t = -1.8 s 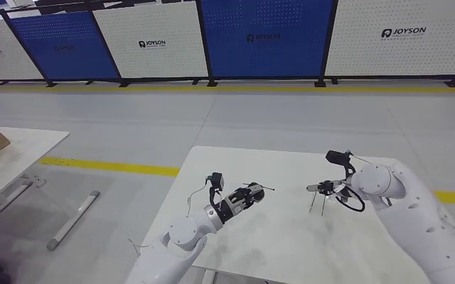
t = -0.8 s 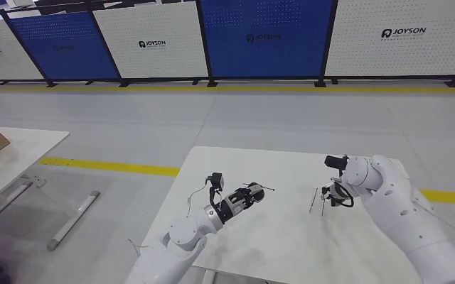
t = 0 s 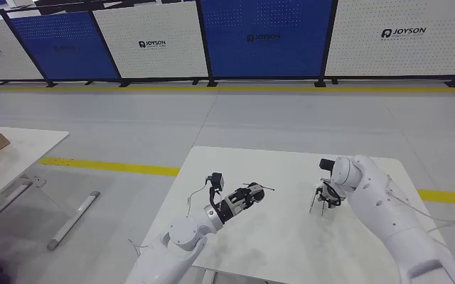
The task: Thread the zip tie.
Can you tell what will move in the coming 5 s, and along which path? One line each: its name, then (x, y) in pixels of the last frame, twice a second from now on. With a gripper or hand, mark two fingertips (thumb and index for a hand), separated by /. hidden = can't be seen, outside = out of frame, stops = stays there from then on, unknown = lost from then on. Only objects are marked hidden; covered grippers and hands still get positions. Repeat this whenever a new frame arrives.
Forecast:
black zip tie: (324, 203) (324, 203) (324, 202) (325, 200) (327, 198) (327, 198) (328, 196) (331, 193) (332, 185) (334, 177) (338, 172)
robot's right gripper: (316, 199)/(329, 202) (318, 200)/(328, 203) (323, 202)/(324, 202) (322, 198)/(322, 198) (322, 196)/(322, 197) (324, 198)/(325, 198) (326, 192)/(326, 193) (329, 189)/(330, 189) (329, 187)/(329, 187) (332, 173)/(332, 173) (332, 171)/(333, 172)

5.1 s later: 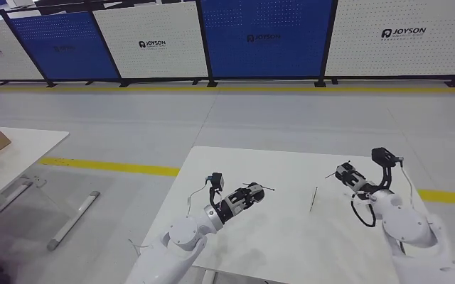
black zip tie: (338, 170) (318, 171) (314, 171) (312, 173) (311, 175) (303, 179) (301, 180) (296, 182) (292, 183) stops
robot's right gripper: (336, 167)/(336, 167) (312, 166)/(313, 167) (312, 166)/(312, 166) (313, 167)/(313, 167) (308, 171)/(309, 171) (298, 176)/(298, 176) (299, 176)/(299, 176) (290, 178)/(290, 178) stops

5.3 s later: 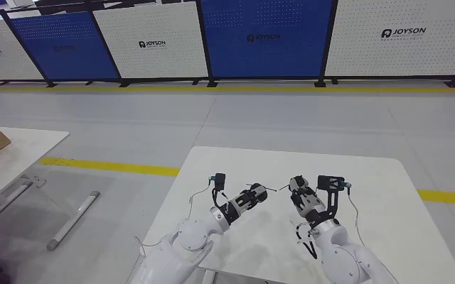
robot's right gripper: (289, 178)/(289, 178) (288, 178)/(288, 178) (284, 180)/(284, 180) (285, 180)/(285, 180) (283, 179)/(284, 180) (283, 179)/(284, 179) (279, 179)/(287, 180) (282, 181)/(284, 181) stops

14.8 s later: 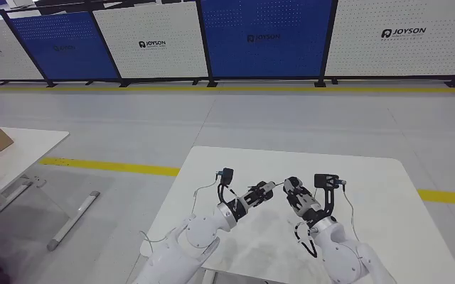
black zip tie: (262, 186) (262, 185) (262, 184) (260, 182) (258, 176) (259, 177) (262, 181) (264, 182) (267, 187) stops
black zip tie: (285, 182) (285, 182) (285, 181) (283, 178) (278, 170) (279, 172) (283, 176) (284, 177) (288, 182) stops
robot's left gripper: (271, 185)/(275, 181) (271, 181)/(272, 180) (270, 179)/(271, 179) (268, 177)/(269, 177) (265, 170)/(265, 170) (266, 173)/(266, 172) (270, 176)/(270, 176) (270, 178)/(270, 178) (274, 182)/(274, 182) stops
robot's right gripper: (283, 180)/(283, 180) (285, 179)/(285, 179) (285, 178)/(285, 178) (278, 178)/(290, 179) (280, 182)/(308, 186) (274, 192)/(309, 186) (273, 195)/(309, 186) (272, 193)/(306, 186) (273, 189)/(290, 185) (273, 189)/(286, 185) (279, 187)/(279, 187)

